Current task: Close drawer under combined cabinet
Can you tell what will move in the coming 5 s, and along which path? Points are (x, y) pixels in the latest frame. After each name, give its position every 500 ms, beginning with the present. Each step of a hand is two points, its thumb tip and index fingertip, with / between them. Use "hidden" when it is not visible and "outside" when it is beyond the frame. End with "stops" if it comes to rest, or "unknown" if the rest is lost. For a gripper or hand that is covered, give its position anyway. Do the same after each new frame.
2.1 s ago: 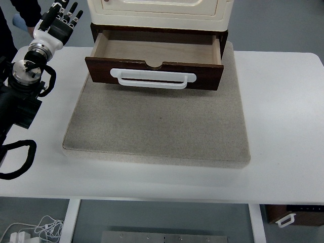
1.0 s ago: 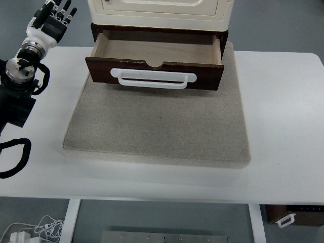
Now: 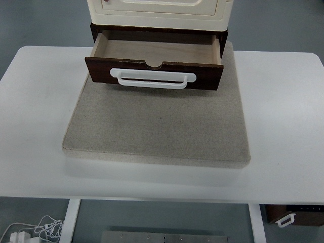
dark wooden drawer with white handle: (155, 60) (155, 60) (155, 60) (155, 60) (155, 60) (155, 60) (156, 59) (156, 56) (157, 53) (157, 50) (158, 48)
black and white robot hand: outside outside outside outside (160, 166)/(201, 138) (155, 148)/(187, 122) (156, 136)/(182, 111) (157, 127)/(182, 102) (153, 115)/(176, 90) (149, 103)/(168, 77) (144, 97)/(162, 71)

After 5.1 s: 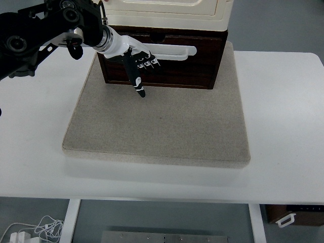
black and white robot hand: (143, 96)/(161, 70) (141, 92)/(158, 66) (140, 92)/(157, 65) (142, 90)/(160, 62) (155, 91)/(173, 59) outside outside outside outside (35, 2)/(39, 0) (60, 8)/(62, 0)

